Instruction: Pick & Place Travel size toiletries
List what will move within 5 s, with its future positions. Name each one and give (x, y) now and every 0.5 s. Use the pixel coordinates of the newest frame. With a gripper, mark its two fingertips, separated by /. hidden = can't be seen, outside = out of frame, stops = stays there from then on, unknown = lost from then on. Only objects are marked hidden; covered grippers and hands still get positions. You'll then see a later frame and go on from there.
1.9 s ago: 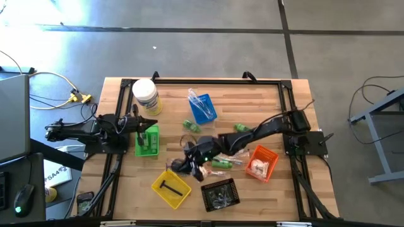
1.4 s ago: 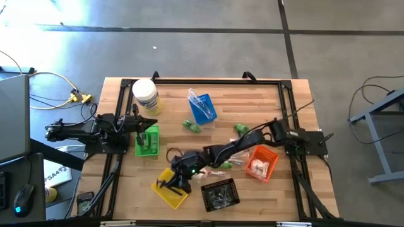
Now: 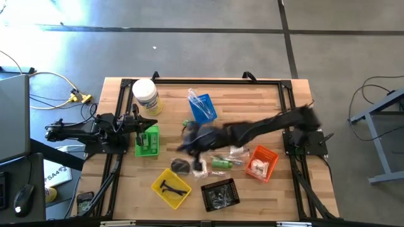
robot's left gripper: (157, 121)/(157, 121) (157, 121)/(157, 121) (158, 122)/(158, 122) (158, 122)/(158, 122) (157, 121)/(157, 121) (157, 120)/(157, 120) (157, 120)/(157, 120) (157, 120)/(157, 120) (157, 119)/(157, 119) (155, 114)/(155, 114) (157, 113)/(157, 113)
robot's right gripper: (177, 150)/(177, 149) (222, 100)/(222, 99) (239, 107)/(238, 107) (248, 108)/(248, 108) (251, 109)/(251, 109) (254, 105)/(254, 105) (252, 102)/(252, 101) (255, 118)/(255, 118) (259, 120)/(259, 120) (258, 124)/(258, 124) (257, 123)/(257, 123)

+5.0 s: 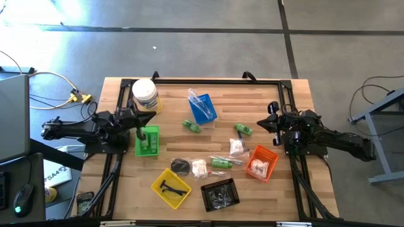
clear bag of white toiletries: (199, 168) (199, 168) (199, 168) (199, 168) (199, 168) (200, 168) (201, 168) (202, 166) (223, 153) (246, 156) (253, 160)
robot's left gripper: (157, 113)/(157, 113) (167, 112)/(169, 118) (185, 129)/(184, 139) (192, 149)/(187, 157) (194, 156)/(188, 163) (200, 162)/(193, 169) (198, 165)/(196, 167) (198, 161)/(198, 161) (220, 145)/(220, 145) (245, 150)/(245, 150) (259, 155)/(259, 155)

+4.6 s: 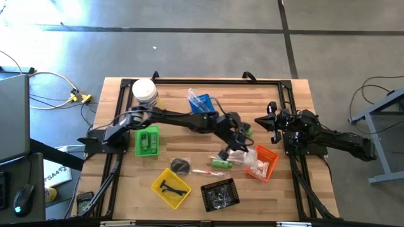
clear bag of white toiletries: (250, 158) (253, 161) (256, 165) stops
robot's left gripper: (249, 151)/(249, 151) (258, 155)/(258, 155) (257, 158)/(253, 163) (254, 154)/(246, 163) (221, 145)/(220, 146) (182, 98)/(182, 99) (161, 110)/(161, 110) (158, 117)/(158, 117) stops

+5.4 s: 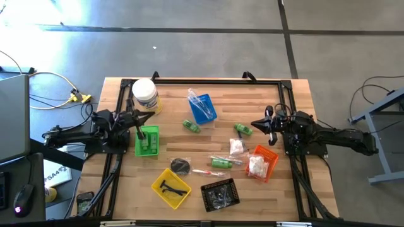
robot's right gripper: (251, 123)/(251, 123) (251, 124)/(251, 124) (251, 120)/(251, 120) (236, 124)/(236, 124) (223, 130)/(223, 130) (222, 140)/(222, 132) (221, 144)/(221, 135) (216, 149)/(215, 140) (209, 155)/(208, 147) (222, 153)/(222, 145) (223, 167)/(221, 158)

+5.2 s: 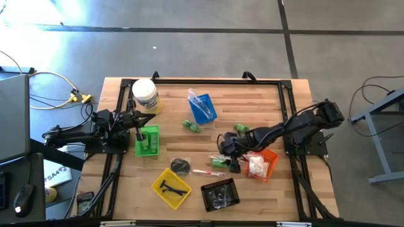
small green bottle: (222, 163) (222, 164) (222, 165) (222, 165) (219, 163) (210, 156) (197, 135) (194, 127) stops
robot's left gripper: (156, 115)/(156, 115) (156, 115)/(156, 115) (156, 116)/(156, 116) (156, 116)/(156, 116) (156, 116)/(156, 116) (156, 116)/(156, 116) (157, 123)/(157, 123) (164, 117)/(164, 125) (191, 114)/(189, 131) (201, 118)/(199, 132) (201, 121)/(200, 128)
robot's right gripper: (221, 164)/(220, 155) (219, 169)/(219, 160) (223, 170)/(222, 161) (221, 168)/(220, 159) (218, 166)/(217, 161) (208, 159)/(208, 154) (198, 135)/(198, 130) (196, 129)/(195, 124) stops

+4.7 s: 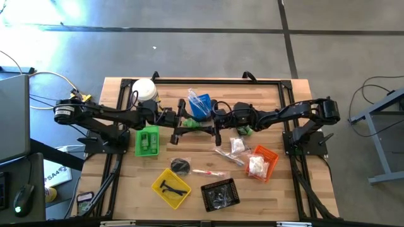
small green bottle: (193, 125) (193, 125) (189, 124) (177, 122) (159, 120) hidden hidden (145, 137) (145, 140) stops
robot's left gripper: (201, 120)/(199, 129) (201, 122)/(200, 128) (199, 122)/(198, 128) (187, 120)/(186, 125) (165, 118)/(166, 122) (150, 121)/(152, 125) (147, 128)/(151, 130) (141, 132)/(145, 134) (144, 134)/(148, 136) (142, 135)/(150, 140) (153, 122)/(157, 130)
robot's right gripper: (195, 128)/(195, 123) (196, 132)/(195, 123) (205, 137)/(204, 122) (213, 138)/(214, 125) (220, 132)/(220, 128) (220, 132)/(220, 132) stops

